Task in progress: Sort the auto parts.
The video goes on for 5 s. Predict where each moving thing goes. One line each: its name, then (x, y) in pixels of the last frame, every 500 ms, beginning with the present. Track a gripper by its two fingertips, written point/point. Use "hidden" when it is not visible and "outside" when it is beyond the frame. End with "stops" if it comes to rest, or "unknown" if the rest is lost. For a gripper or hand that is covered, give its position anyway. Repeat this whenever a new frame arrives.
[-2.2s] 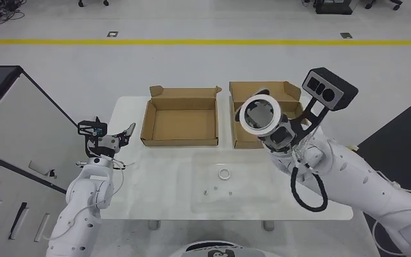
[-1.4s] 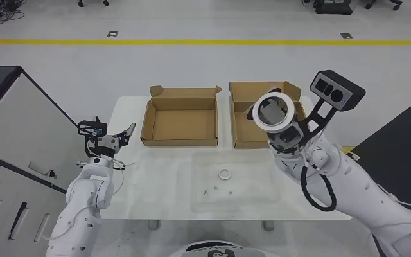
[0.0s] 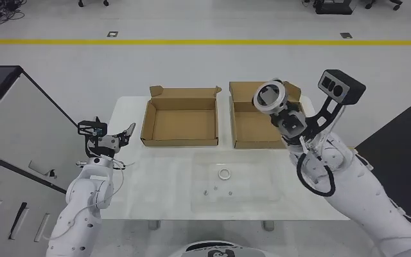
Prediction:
silver metal ring: (270, 97) (275, 95) (278, 94) (281, 94) (283, 94) (278, 102) (275, 108) (274, 117) (274, 124) (272, 127) (271, 128)
right gripper: (255, 103)/(278, 81) (267, 101)/(280, 84) (276, 100)/(282, 86) (279, 100)/(284, 87) (281, 100)/(286, 87) (277, 106)/(280, 96) (275, 112)/(278, 103) (273, 121)/(276, 113) (272, 126)/(276, 119) (269, 130)/(273, 121) (265, 124)/(271, 114)

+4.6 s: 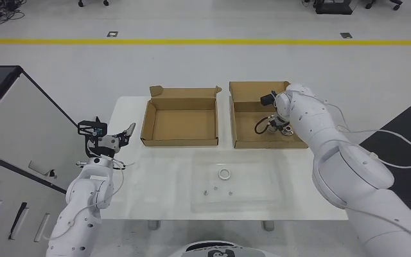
right gripper: (268, 131)/(273, 121) (265, 123)/(271, 113) (261, 114)/(269, 105) (257, 114)/(267, 101) (253, 121)/(264, 102) (249, 135)/(261, 115) (245, 150)/(257, 128) (237, 165)/(248, 145) (225, 181)/(236, 165) (224, 186)/(234, 171) (225, 184)/(231, 171)

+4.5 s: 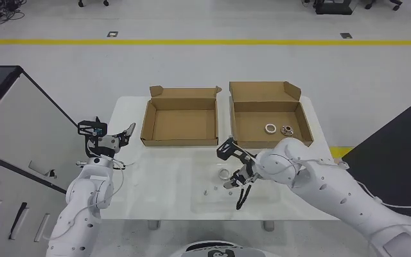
silver metal ring: (224, 173) (224, 173) (224, 173) (224, 173) (224, 174) (225, 177) (225, 182) (225, 183) (224, 184) (223, 183) (227, 176)
right gripper: (224, 186)/(234, 171) (225, 184)/(231, 171) (225, 182)/(229, 170) (225, 180)/(227, 170) (224, 180)/(227, 171) (224, 182)/(227, 173) (224, 186)/(227, 177) (224, 188)/(226, 179) (224, 187)/(226, 178) (225, 187)/(226, 178) (227, 181)/(228, 171)

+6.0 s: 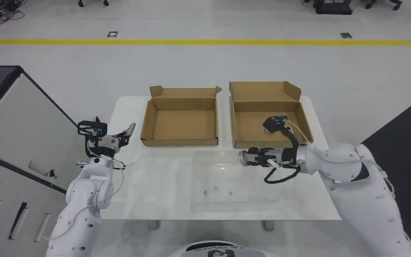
silver metal ring: (244, 158) (260, 159) (277, 160) (306, 157) (335, 149) (313, 143) (278, 135) (275, 129) (272, 123) (285, 117) (298, 112)
right gripper: (244, 164)/(245, 152) (256, 170)/(254, 151) (269, 175)/(262, 150) (294, 178)/(292, 150) (321, 177)/(329, 151) (300, 170)/(301, 140) (267, 158)/(260, 125) (264, 153)/(258, 120) (261, 147)/(256, 115) (269, 133)/(276, 111) (276, 116)/(299, 108)

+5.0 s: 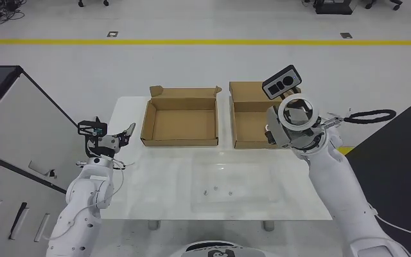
silver metal ring: (298, 112) (289, 104) (281, 98) (274, 98) (267, 99) (261, 101) (256, 108) (251, 117) (249, 121) stops
right gripper: (276, 116)/(299, 108) (276, 111)/(293, 101) (275, 108)/(286, 95) (271, 106)/(278, 95) (266, 105)/(270, 95) (262, 106)/(264, 97) (257, 112)/(259, 104) (251, 121)/(254, 113) (248, 125)/(251, 116) (245, 124)/(247, 114) (239, 114)/(241, 107)

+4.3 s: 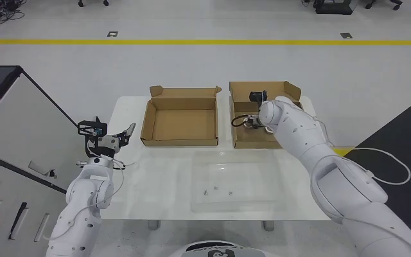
left gripper: (97, 117)/(134, 123) (97, 117)/(134, 123) (97, 117)/(134, 123) (97, 117)/(134, 123) (97, 117)/(134, 123) (101, 114)/(138, 123) (124, 108)/(161, 125) (169, 124)/(200, 151) (209, 139)/(225, 172) (220, 151)/(233, 180) (222, 157)/(234, 184)
right gripper: (247, 127)/(250, 116) (241, 118)/(243, 110) (237, 111)/(239, 105) (259, 119)/(260, 121) (279, 124)/(279, 132) stops

